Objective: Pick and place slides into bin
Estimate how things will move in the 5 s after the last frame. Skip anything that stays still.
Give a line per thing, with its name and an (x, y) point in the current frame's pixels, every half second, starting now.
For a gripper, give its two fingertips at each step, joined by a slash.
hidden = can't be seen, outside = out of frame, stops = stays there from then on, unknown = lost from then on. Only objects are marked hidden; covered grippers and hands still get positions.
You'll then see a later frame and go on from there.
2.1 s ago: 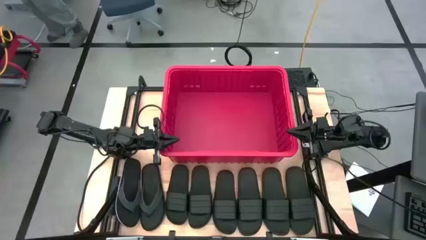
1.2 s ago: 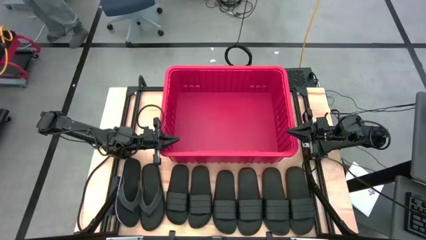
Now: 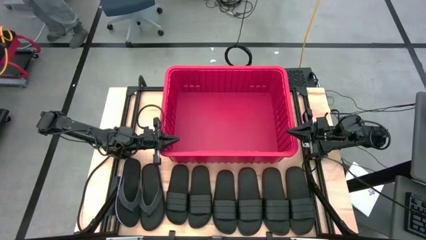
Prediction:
robot's right gripper: (287, 131)/(287, 131) (287, 131)/(287, 131) (287, 131)/(287, 131) (289, 130)/(289, 130) (290, 119)/(290, 116) (309, 157)/(306, 151) (320, 182)/(316, 178) (312, 198)/(308, 194) (311, 207)/(307, 203) (305, 208)/(303, 203) (303, 206)/(301, 200)

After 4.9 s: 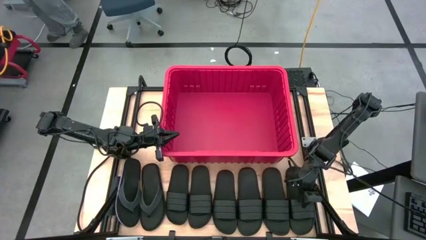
black slide sandal: (300, 200) (300, 200) (300, 200) (301, 200) (304, 203) (308, 209) (307, 207) (278, 160) (274, 89) (266, 107) (265, 114)
robot's right gripper: (304, 208)/(301, 203) (303, 202)/(301, 196) (307, 208)/(304, 202) (306, 209)/(306, 208) (315, 214)/(315, 214) (321, 220)/(321, 220) (317, 220)/(317, 220) (283, 167)/(283, 167) (274, 102)/(274, 102) (268, 118)/(268, 118) (268, 127)/(268, 126)

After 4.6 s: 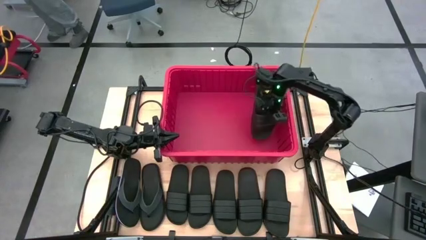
black slide sandal: (265, 111) (265, 115) (264, 120) stops
robot's right gripper: (267, 120)/(267, 120) (268, 127)/(268, 127) (266, 126)/(266, 126) (268, 125)/(268, 124) (268, 124)/(267, 120) (265, 116)/(265, 111) (275, 132)/(275, 132) (275, 169)/(275, 169) (311, 189)/(311, 189) (314, 198)/(314, 198) (292, 216)/(292, 216)

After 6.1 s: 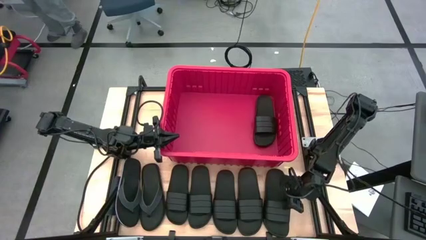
black slide sandal: (276, 203) (276, 203) (277, 203) (280, 208) (286, 222) (289, 177) (294, 132) (291, 101) (258, 107) (244, 112) (242, 116)
robot's right gripper: (284, 209)/(284, 202) (283, 211)/(282, 204) (285, 213)/(284, 209) (288, 214)/(288, 214) (298, 232)/(298, 232) (296, 188)/(296, 188) (299, 146)/(299, 146) (290, 120)/(290, 119) (256, 117)/(256, 117) (247, 121)/(247, 120) (246, 122)/(246, 122)

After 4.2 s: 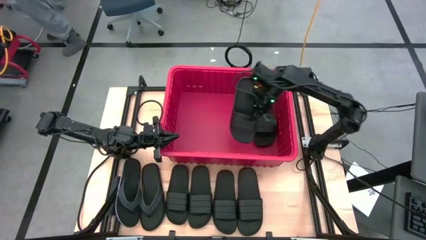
black slide sandal: (245, 110) (243, 114) (242, 118) (243, 118) stops
robot's right gripper: (250, 119)/(250, 119) (246, 120)/(246, 120) (245, 123)/(245, 123) (250, 120)/(250, 120) (251, 120)/(251, 120) (250, 119)/(249, 116) (238, 118)/(238, 114) (227, 121)/(227, 120) (233, 130)/(233, 130) (231, 128)/(231, 128) (231, 111)/(231, 111)

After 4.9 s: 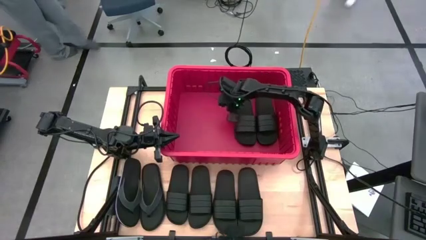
robot's left gripper: (180, 136)/(180, 137) (180, 136)/(180, 137) (180, 136)/(180, 137) (180, 136)/(180, 137) (178, 135)/(178, 136) (176, 138)/(176, 138) (174, 132)/(174, 133) (173, 126)/(173, 127) (175, 129)/(175, 130) stops
robot's right gripper: (228, 111)/(228, 111) (233, 113)/(233, 113) (237, 112)/(237, 112) (230, 111)/(230, 111) (231, 117)/(231, 117) (259, 143)/(259, 143) (280, 181)/(280, 181) (275, 207)/(274, 206) (255, 195)/(253, 187) (253, 204)/(250, 193) (255, 211)/(253, 205)

